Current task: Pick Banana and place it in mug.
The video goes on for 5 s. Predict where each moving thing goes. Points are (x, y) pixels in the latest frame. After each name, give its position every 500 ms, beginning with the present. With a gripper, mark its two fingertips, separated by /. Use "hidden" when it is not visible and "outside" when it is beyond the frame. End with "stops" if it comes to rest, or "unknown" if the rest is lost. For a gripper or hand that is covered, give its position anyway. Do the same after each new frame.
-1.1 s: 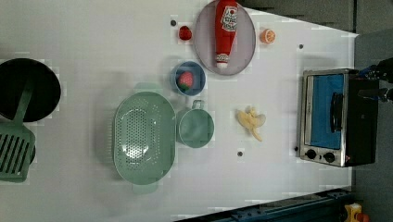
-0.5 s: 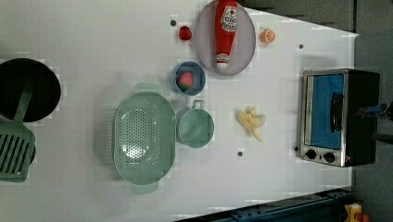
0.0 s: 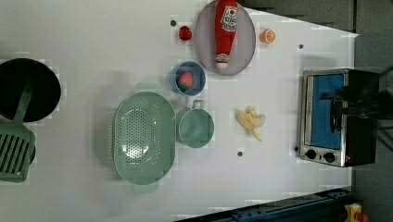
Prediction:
peeled toy banana: (251, 121) (251, 121) (252, 119) (254, 118) (249, 112) (298, 100) (351, 100) (304, 111) (249, 123) (212, 128) (193, 128)
black robot gripper: (321, 97)/(341, 111) (269, 114)/(287, 112) (259, 120)/(275, 118) (249, 125)/(263, 123) (244, 122)/(253, 121) (288, 110)/(295, 112) (339, 110)/(344, 113) (293, 119)/(298, 123) (238, 130)/(243, 133) (206, 131)/(211, 134) (196, 124)/(200, 127)

